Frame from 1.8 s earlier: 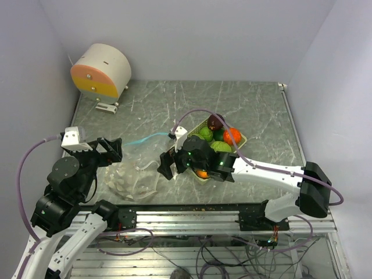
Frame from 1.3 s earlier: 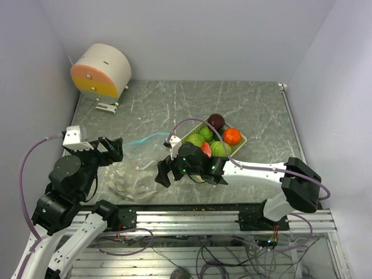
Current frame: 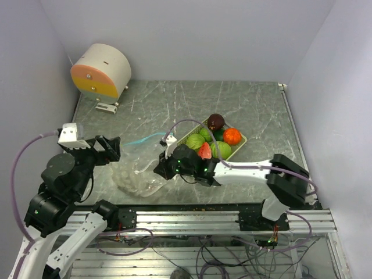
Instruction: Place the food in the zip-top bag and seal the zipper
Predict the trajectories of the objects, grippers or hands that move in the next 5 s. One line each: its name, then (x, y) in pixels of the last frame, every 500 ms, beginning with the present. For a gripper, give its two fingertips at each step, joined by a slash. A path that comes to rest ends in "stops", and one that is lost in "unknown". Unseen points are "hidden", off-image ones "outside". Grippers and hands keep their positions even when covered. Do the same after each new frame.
clear zip bag with white dots: (138, 176) (146, 136) (147, 120) (146, 116) (146, 117) (145, 121) (138, 125) (132, 125) (134, 126) (140, 127) (152, 130)
watermelon slice: (201, 155) (199, 158) (198, 158) (198, 158) (198, 158) (198, 158) (198, 158) (198, 158) (199, 156) (201, 150) (179, 149)
robot's left gripper: (95, 138)/(118, 137) (97, 131)/(119, 135) (122, 141)/(142, 144) (127, 132)/(147, 133) (133, 132)/(133, 132) (128, 128)/(128, 128) (122, 134)/(122, 134) (118, 133)/(118, 133) (118, 133)/(118, 133) (122, 134)/(122, 134) (140, 136)/(140, 136)
robot's right gripper: (154, 170)/(154, 170) (162, 141)/(163, 140) (161, 125)/(162, 125) (155, 131)/(156, 131) (169, 128)/(170, 128) (166, 141)/(181, 136) (186, 150)/(204, 146) (196, 153)/(216, 157) (192, 154)/(208, 159) (200, 151)/(210, 154) (173, 146)/(180, 141)

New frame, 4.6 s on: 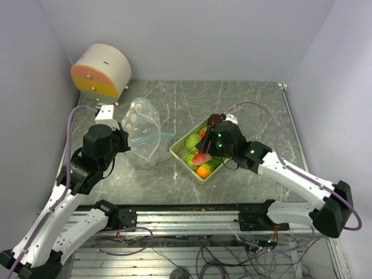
clear zip bag with white dots: (142, 127) (155, 132) (154, 125) (139, 115) (149, 123) (157, 133) (155, 128) (151, 131) (151, 136) (155, 153) (141, 150)
clear bag with blue zipper: (149, 151) (149, 151) (149, 151) (149, 151) (149, 151) (149, 151) (149, 151) (149, 151) (150, 150) (153, 146) (155, 145)
watermelon slice: (202, 149) (171, 150) (161, 140) (163, 135) (166, 135) (168, 136) (156, 134) (153, 137) (153, 144) (155, 159) (143, 157)
robot's left gripper: (127, 133)/(127, 133) (142, 136)/(142, 136) (147, 135)/(147, 135) (152, 134)/(152, 134) (157, 138)/(157, 138) (163, 141)/(163, 141) (155, 136)/(155, 136) (155, 137)/(155, 137) (139, 152)/(139, 152) (141, 158)/(141, 158) (138, 154)/(138, 154)
robot's right gripper: (198, 146)/(208, 148) (161, 149)/(165, 141) (153, 135)/(160, 130) (155, 133)/(166, 128) (162, 123)/(174, 121) (158, 124)/(176, 119) (169, 138)/(186, 128) (171, 137)/(179, 133) (165, 137)/(165, 136) (171, 157)/(173, 155) (183, 139)/(204, 131)

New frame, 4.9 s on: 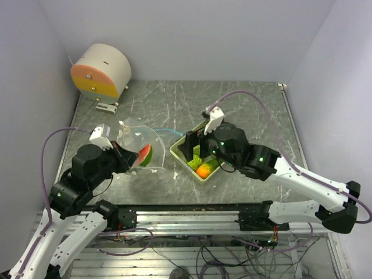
clear zip bag with white dots: (140, 149) (146, 152) (150, 152) (151, 152) (149, 153) (150, 152) (144, 152) (148, 155) (150, 157) stops
watermelon slice: (142, 157) (149, 160) (152, 160) (152, 160) (151, 160) (150, 161) (140, 163) (143, 169) (143, 171) stops
dark red apple: hidden (216, 121) (216, 121) (216, 121) (203, 115) (167, 143) (154, 142) (155, 151) (156, 154) (156, 157) (156, 158)
small orange pumpkin: hidden (232, 137) (232, 137) (232, 137) (232, 137) (232, 137) (232, 137) hidden (232, 137) (232, 137) (225, 125)
robot's left gripper: (138, 154)/(138, 154) (140, 156)/(140, 156) (144, 155)/(144, 155) (145, 154)/(145, 154) (146, 156)/(146, 156) (147, 155)/(147, 155) (144, 153)/(144, 153) (145, 155)/(145, 155) (146, 156)/(146, 156) stops
robot's right gripper: (179, 145)/(199, 136) (208, 122)/(230, 123) (206, 125)/(227, 125) (208, 122)/(224, 122) (206, 115)/(220, 114) (162, 156)/(166, 143) (150, 148)/(162, 136) (163, 139)/(182, 128) (220, 133)/(242, 136) (223, 135)/(242, 138) (223, 128)/(240, 130)

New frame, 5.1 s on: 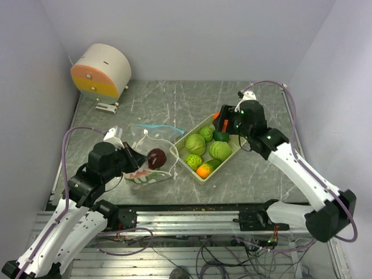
clear zip bag with white dots: (151, 160) (151, 160) (149, 162) (150, 164) (154, 162) (161, 165) (160, 153) (156, 160) stops
watermelon slice: (143, 173) (143, 173) (142, 174) (140, 175) (143, 173) (151, 175) (152, 168) (148, 174) (147, 176) stops
dark red apple: (156, 158) (156, 158) (155, 159) (155, 163) (156, 158) (164, 158) (163, 147) (159, 154) stops
small orange pumpkin: (222, 121) (168, 138) (162, 146) (163, 164) (165, 166) (170, 176) (168, 163) (162, 171) (159, 173) (163, 170) (161, 172)
pale green plastic basket: (208, 149) (208, 149) (208, 149) (208, 149) (208, 149) (208, 149) (209, 148) (211, 145) stops
green cabbage: (195, 144) (195, 144) (195, 144) (195, 144) (195, 144) (195, 144) (196, 143) (197, 141) (200, 141) stops
small round green fruit: (206, 134) hidden hidden hidden (206, 134) (206, 134) (207, 133) (209, 132) (211, 131) stops
robot's left gripper: (147, 157)/(147, 157) (147, 157)/(147, 157) (147, 157)/(147, 157) (147, 158)/(147, 158) (144, 150)/(144, 150) (163, 163)/(163, 163) (156, 151)/(156, 151) (155, 154)/(155, 154) stops
robot's right gripper: (214, 122)/(230, 123) (164, 145)/(173, 136) (155, 150)/(170, 140) (159, 147)/(176, 136) (203, 132)/(224, 132) (212, 134)/(232, 136) (214, 140)/(230, 141) (223, 133)/(226, 134) (222, 129)/(229, 130) (219, 136)/(232, 139) (225, 129)/(237, 131)

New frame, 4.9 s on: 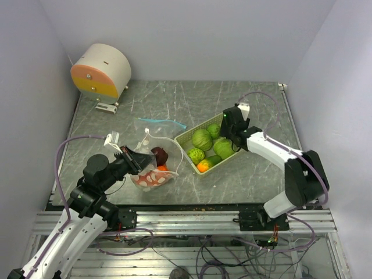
clear zip bag with white dots: (156, 162) (155, 163) (154, 165) (154, 166) (154, 167) (154, 167) (153, 168) (152, 169) (151, 169) (152, 167) (154, 166)
watermelon slice: (148, 177) (148, 178) (147, 179) (147, 179) (146, 181) (146, 182) (146, 183) (144, 184) (144, 184) (145, 183) (148, 182)
dark red apple: (159, 156) (157, 158) (156, 159) (154, 160) (153, 161) (151, 162) stops
small orange pumpkin: (161, 172) (160, 174) (158, 176) (157, 179) (157, 180) (156, 181) (155, 182) (154, 183) (153, 183) (154, 181) (156, 180)
orange and green mango: (209, 163) (209, 163) (209, 163) (209, 163) (209, 163) (209, 163) (208, 163) (209, 161) (208, 158) stops
pale green plastic basket: (213, 143) (213, 143) (213, 143) (213, 143) (213, 143) (213, 143) (213, 143) (213, 143) (212, 142) (207, 139) (206, 138)
green cabbage: (202, 139) hidden hidden hidden hidden (202, 139) (202, 139) (203, 138) (202, 135) (196, 133) (196, 133)
small round green fruit: (213, 131) hidden hidden hidden hidden (213, 131) hidden (216, 128) (216, 127) (209, 122) (208, 122)
bumpy green custard apple: (196, 155) (196, 155) (196, 155) (196, 155) (196, 155) (196, 155) (196, 154) (194, 152) (194, 152) (191, 150) (191, 149)
robot's right gripper: (225, 131)/(237, 134) (207, 119)/(218, 117) (173, 154)/(177, 144) (165, 165)/(175, 151) (180, 148)/(198, 137) (200, 156)/(217, 152) (201, 166)/(214, 162) (201, 166)/(215, 161) (206, 161)/(211, 161) (200, 141)/(203, 140) (198, 145)/(211, 144)

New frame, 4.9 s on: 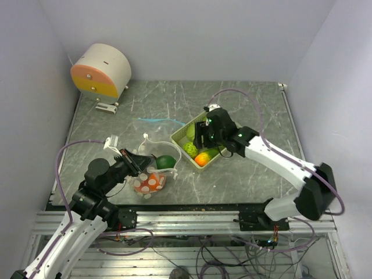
clear zip bag with white dots: (154, 166) (153, 167) (151, 168) (150, 169) (149, 170) (149, 170) (147, 173) (148, 179) stops
watermelon slice: (148, 182) (147, 182) (146, 184) (144, 186) (144, 186) (145, 186) (144, 186) (146, 192) (143, 189) stops
small orange pumpkin: (156, 180) (155, 181) (154, 183) (153, 184) (152, 185) (153, 184) (152, 185) (153, 190) (151, 186) stops
dark green avocado: (166, 163) (164, 163) (162, 164) (160, 165) (160, 165) (160, 164) (157, 166) hidden hidden hidden (156, 171)
orange and green mango: (206, 156) (205, 156) (204, 156) (205, 157) (199, 153) (178, 141) (160, 152) (158, 164) (161, 170) stops
robot's left gripper: (153, 157)/(153, 157) (152, 157)/(152, 157) (151, 159)/(151, 159) (149, 161)/(149, 161) (148, 161)/(148, 161) (149, 159)/(149, 159) (146, 160)/(146, 160) (146, 164)/(146, 164) (153, 160)/(153, 160) stops
robot's right gripper: (194, 143)/(207, 140) (200, 152)/(213, 152) (196, 153)/(209, 152) (196, 160)/(208, 158) (197, 151)/(209, 149) (178, 135)/(187, 129) (150, 155)/(159, 148) (149, 168)/(159, 158) (152, 174)/(161, 164) (148, 170)/(161, 156) (154, 165)/(171, 149)

